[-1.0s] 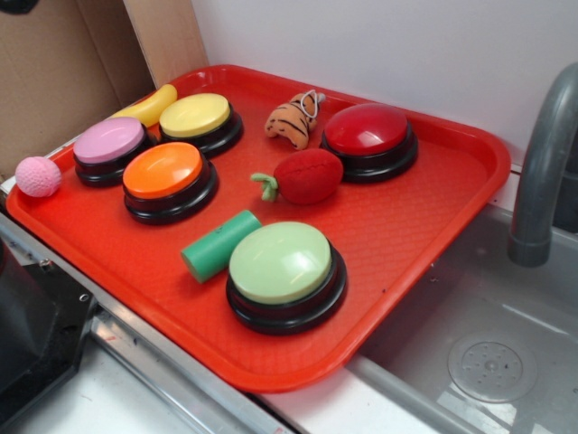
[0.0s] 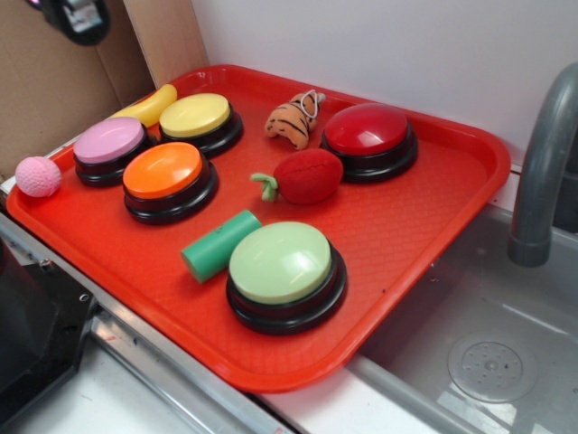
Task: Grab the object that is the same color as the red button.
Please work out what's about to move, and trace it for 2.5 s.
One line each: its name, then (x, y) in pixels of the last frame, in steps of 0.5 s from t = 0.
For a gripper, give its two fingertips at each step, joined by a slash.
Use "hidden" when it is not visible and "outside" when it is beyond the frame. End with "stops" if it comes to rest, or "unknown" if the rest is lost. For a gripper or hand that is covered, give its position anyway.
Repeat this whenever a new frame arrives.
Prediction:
red plush strawberry: (304, 177) (304, 177) (304, 177) (307, 175) (296, 159) (261, 123)
robot's right gripper: (70, 17)/(106, 43) (168, 62)/(199, 96) (264, 137)/(294, 174) (298, 182)/(331, 215) (307, 185)/(334, 211) (266, 145)/(292, 164)

